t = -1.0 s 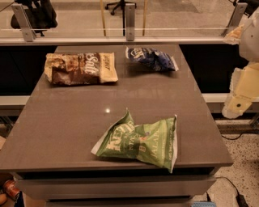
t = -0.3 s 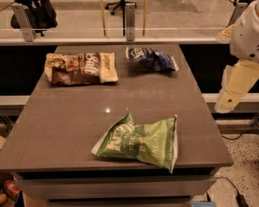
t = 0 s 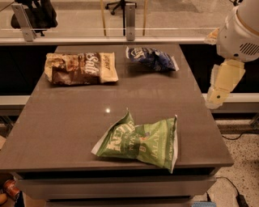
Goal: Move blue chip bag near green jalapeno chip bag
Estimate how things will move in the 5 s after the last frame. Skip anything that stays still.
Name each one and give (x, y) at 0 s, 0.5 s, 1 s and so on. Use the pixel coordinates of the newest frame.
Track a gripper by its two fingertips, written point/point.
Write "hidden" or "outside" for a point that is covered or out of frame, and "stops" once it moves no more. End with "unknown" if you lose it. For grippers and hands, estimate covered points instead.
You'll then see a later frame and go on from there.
robot gripper: (211, 106)/(206, 40) (196, 100)/(190, 40) (181, 93)/(177, 37) (170, 86)/(168, 31) (162, 83)/(163, 30) (157, 83)/(160, 32) (154, 83)/(158, 36) (153, 77)/(155, 47) (153, 69)/(153, 56) (154, 65)/(153, 58) (154, 59)/(153, 53)

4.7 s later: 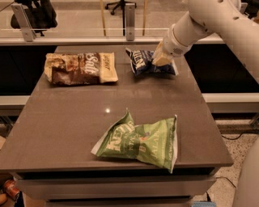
blue chip bag: (152, 63) (150, 60) (147, 55) (147, 50) (148, 50) (151, 52) (154, 61) (157, 73) (159, 82) (159, 89) (158, 94)
robot gripper: (155, 64)/(154, 57) (153, 57)/(152, 50) (151, 49)/(150, 41) (152, 42)/(150, 34) (154, 41)/(152, 33) (157, 43)/(155, 35) (159, 52)/(156, 43) (160, 64)/(157, 55) (160, 74)/(158, 64) (160, 81)/(158, 71) (159, 87)/(157, 76)

